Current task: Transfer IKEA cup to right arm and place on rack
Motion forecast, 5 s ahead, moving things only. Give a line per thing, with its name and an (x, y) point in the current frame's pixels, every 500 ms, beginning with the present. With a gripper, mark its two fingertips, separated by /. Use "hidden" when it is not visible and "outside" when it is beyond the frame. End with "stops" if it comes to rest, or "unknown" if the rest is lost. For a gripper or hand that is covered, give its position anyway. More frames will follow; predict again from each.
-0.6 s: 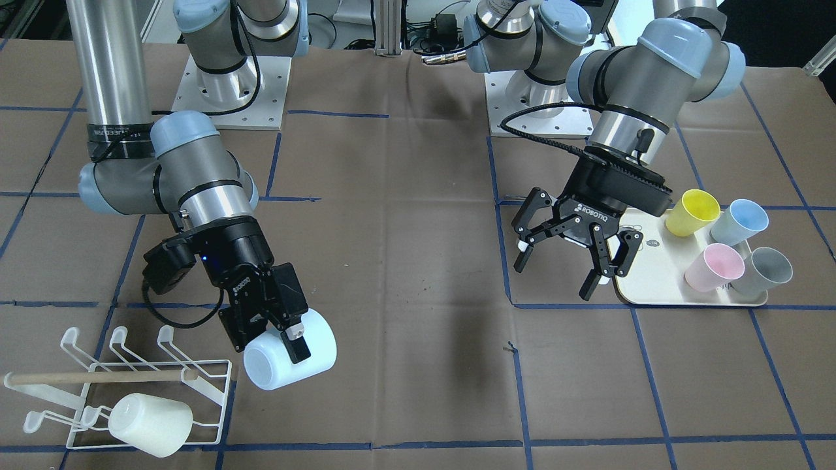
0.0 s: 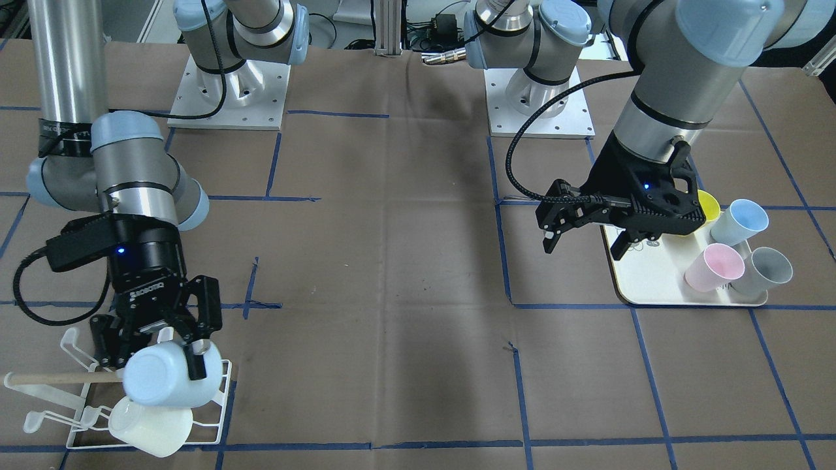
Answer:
pale blue cup: (171, 373) (109, 396) (47, 418) (11, 432) (11, 434) (17, 432) (29, 429) (46, 428) (50, 433) (55, 430) (58, 429)
robot's left gripper: (612, 246)/(551, 240) (609, 195)/(547, 194) (596, 195)/(533, 193) (601, 198)/(537, 197) stops
robot's right gripper: (184, 381)/(131, 399) (63, 403)/(4, 413) (17, 428)/outside (2, 457)/outside (5, 454)/outside (22, 449)/outside (31, 443)/outside (36, 436)/outside (25, 436)/outside outside outside

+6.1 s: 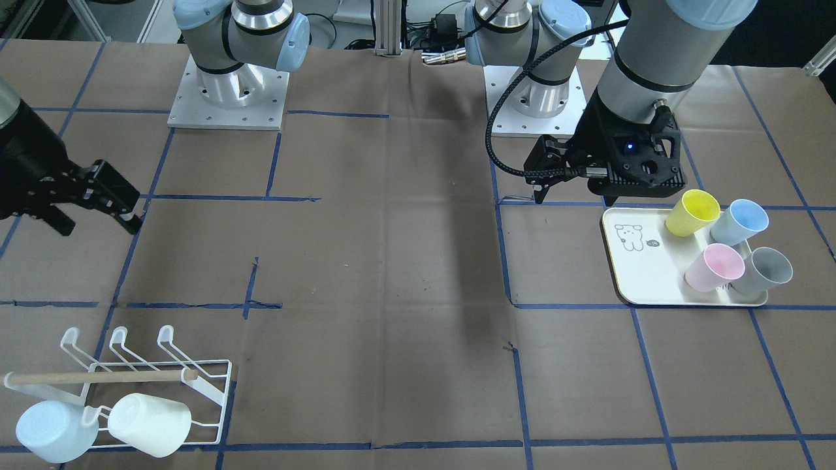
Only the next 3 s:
robot's right gripper: (158, 205)/(97, 208) (228, 149)/(164, 159) (248, 141)/(187, 147) (258, 156)/(196, 156) (258, 161)/(196, 162) stops

